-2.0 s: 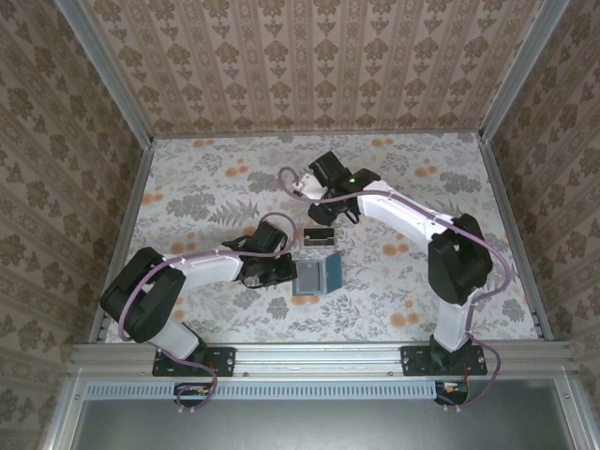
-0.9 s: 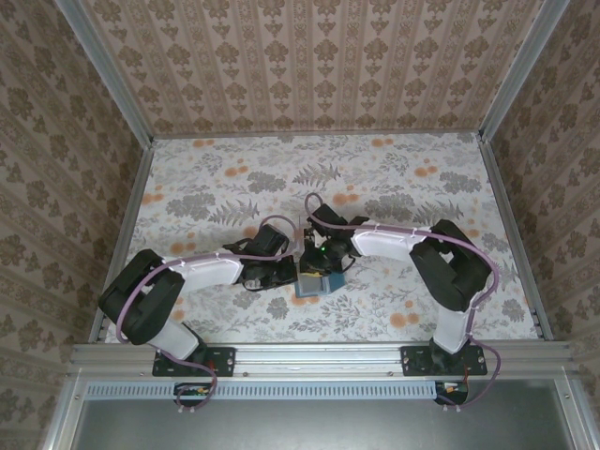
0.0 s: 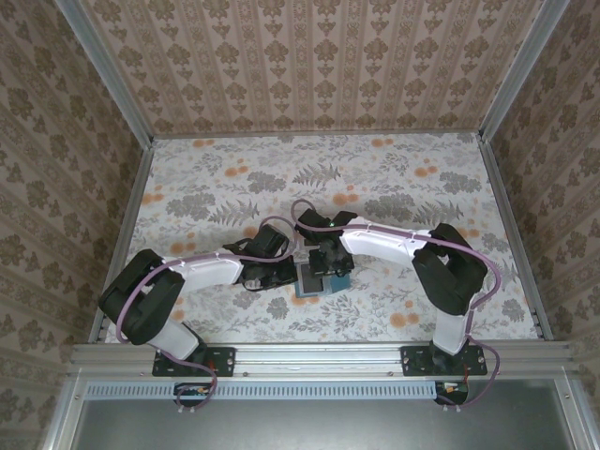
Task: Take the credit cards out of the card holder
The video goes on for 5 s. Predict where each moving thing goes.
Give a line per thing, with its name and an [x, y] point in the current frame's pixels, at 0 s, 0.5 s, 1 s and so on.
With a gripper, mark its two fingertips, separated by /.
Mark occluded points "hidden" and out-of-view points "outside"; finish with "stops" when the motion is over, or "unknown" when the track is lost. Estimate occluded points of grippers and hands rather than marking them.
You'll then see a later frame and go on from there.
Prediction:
robot's left gripper: [294, 278]/[295, 278] [294, 279]/[295, 278] [292, 278]/[293, 278] [291, 279]/[292, 279] [301, 271]/[303, 271] [308, 275]/[309, 275] [308, 276]/[309, 275] [306, 277]/[307, 277] [306, 277]/[307, 277] [303, 277]/[304, 277] [301, 278]/[302, 278]
robot's right gripper: [320, 274]/[336, 271] [334, 272]/[336, 271] [341, 280]/[350, 278] [347, 279]/[357, 277] [344, 279]/[353, 278] [338, 268]/[347, 267] [318, 270]/[323, 271] [314, 273]/[320, 274] [316, 273]/[322, 274] [312, 272]/[318, 273] [315, 272]/[323, 273]

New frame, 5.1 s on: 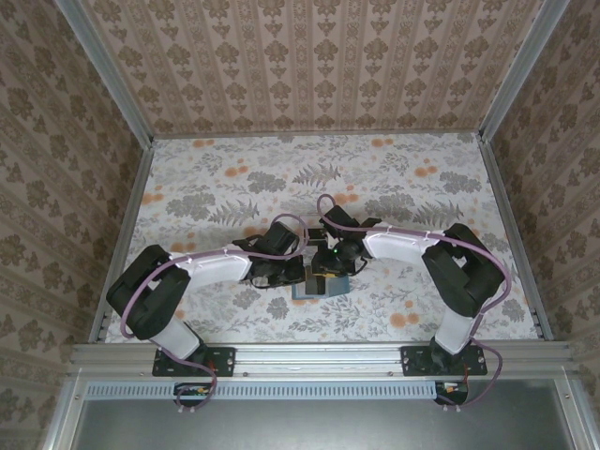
black credit card: [315, 280] [316, 280] [316, 280] [317, 279] [321, 277] [328, 277] [327, 277] [328, 267] [330, 257] [330, 241] [324, 232]
robot's left gripper: [301, 278]/[302, 278] [304, 273]/[305, 273] [305, 277]/[306, 277] [304, 277]/[306, 277] [304, 277]/[305, 277] [304, 277]/[305, 277] [302, 275]/[304, 275] [293, 278]/[295, 277] [290, 281]/[291, 281] stops
robot's right gripper: [316, 272]/[324, 273] [317, 271]/[326, 272] [319, 275]/[327, 277] [319, 273]/[322, 274] [328, 270]/[330, 271] [331, 270]/[333, 270] [328, 270]/[333, 271] [330, 273]/[331, 273] [331, 261]/[332, 261] [333, 241]/[333, 241] [327, 227]/[327, 227]

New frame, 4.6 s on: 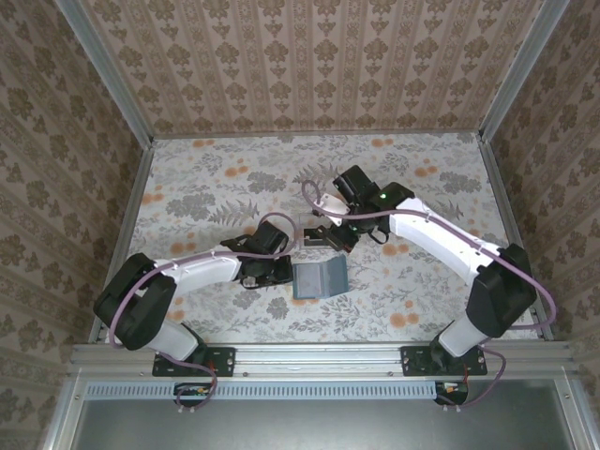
black credit card: [330, 238] [322, 230] [319, 229] [319, 232] stops
robot's right gripper: [332, 238]/[333, 237] [325, 225]/[325, 225] [323, 223]/[323, 223] [323, 231]/[323, 230] [321, 224]/[321, 220] [326, 216]/[329, 211] [328, 238]/[333, 237] [313, 259]/[318, 259] [306, 275]/[310, 276] [304, 282]/[310, 283] [312, 279]/[326, 279]

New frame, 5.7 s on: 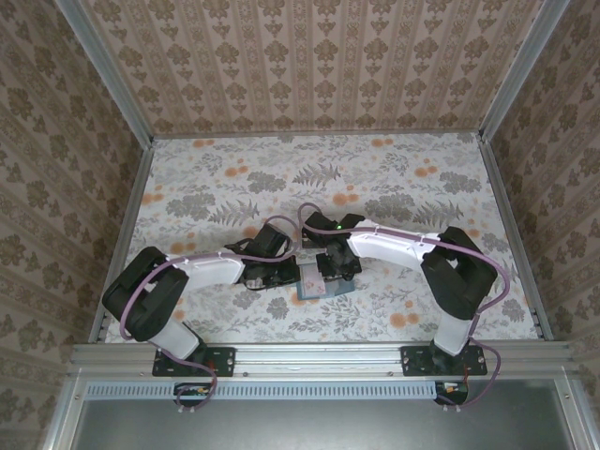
robot's left gripper: [297, 278]/[298, 278] [299, 278]/[300, 278] [298, 278]/[299, 278] [302, 276]/[304, 276] [304, 280]/[306, 279] [304, 278]/[306, 278] [304, 278]/[306, 278] [304, 279]/[305, 279] [303, 279]/[304, 279] [303, 278]/[304, 278] [309, 274]/[310, 274]
robot's right gripper: [331, 278]/[339, 276] [344, 280]/[348, 279] [351, 281]/[361, 280] [349, 278]/[356, 277] [334, 273]/[339, 273] [342, 286]/[347, 285] [329, 276]/[334, 276] [318, 275]/[323, 275] [318, 275]/[324, 275] [319, 269]/[326, 269] [320, 268]/[327, 269]

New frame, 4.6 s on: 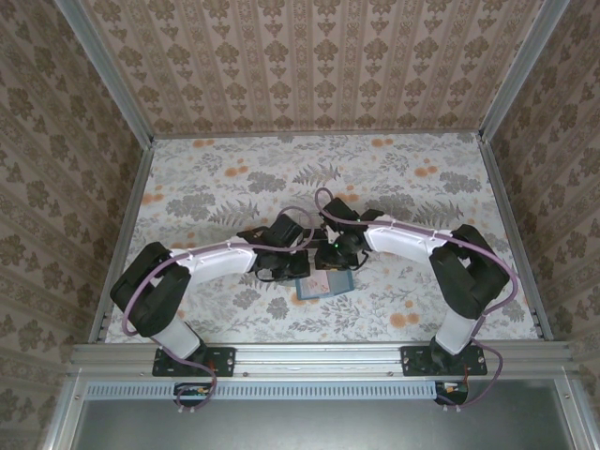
pale pink credit card: [318, 279] [318, 279] [318, 279] [317, 279] [319, 279] [329, 276] [332, 275] [331, 276] [334, 279] [333, 267] [327, 244]
robot's left gripper: [305, 274]/[307, 274] [308, 276]/[309, 275] [306, 278]/[308, 278] [306, 278]/[308, 278] [306, 278]/[307, 278] [306, 278]/[307, 278] [306, 278]/[307, 278] [306, 278]/[307, 278] [298, 275]/[303, 274] [298, 276]/[301, 276] [285, 276]/[288, 276]
robot's right gripper: [320, 267]/[327, 268] [320, 271]/[327, 271] [319, 272]/[326, 273] [321, 274]/[325, 275] [325, 270]/[325, 270] [338, 269]/[338, 269] [339, 268]/[340, 268] [330, 269]/[333, 269] [339, 273]/[339, 273] [341, 272]/[342, 272] [329, 239]/[330, 239]

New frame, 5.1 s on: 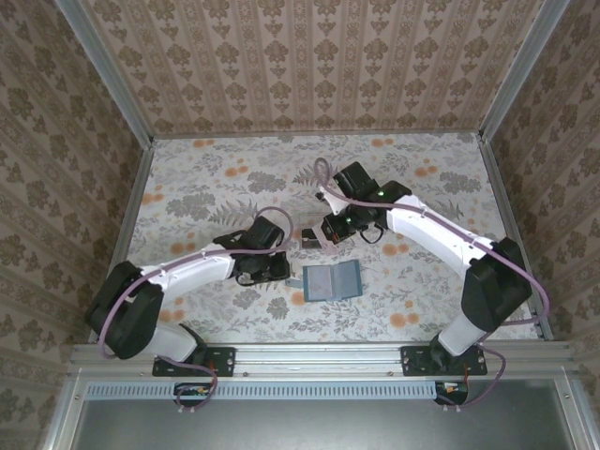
pale pink credit card: [325, 239] [320, 217] [317, 212] [317, 217] [318, 220] stops
robot's left gripper: [283, 274]/[286, 274] [268, 272]/[273, 271] [260, 273]/[264, 272] [256, 278]/[261, 276] [255, 277]/[261, 276] [255, 278]/[260, 276] [255, 278]/[260, 276] [255, 279]/[261, 276] [273, 272]/[278, 271] [301, 275]/[306, 274] [300, 281]/[302, 280]
robot's right gripper: [325, 234]/[326, 233] [317, 215]/[317, 214] [313, 210]/[313, 210] [317, 223]/[317, 222] [317, 224]/[317, 219] [317, 214]/[318, 208] [315, 210]/[316, 203] [316, 212]/[316, 204] [319, 204]/[323, 194] [336, 218]/[344, 211] [336, 233]/[344, 232]

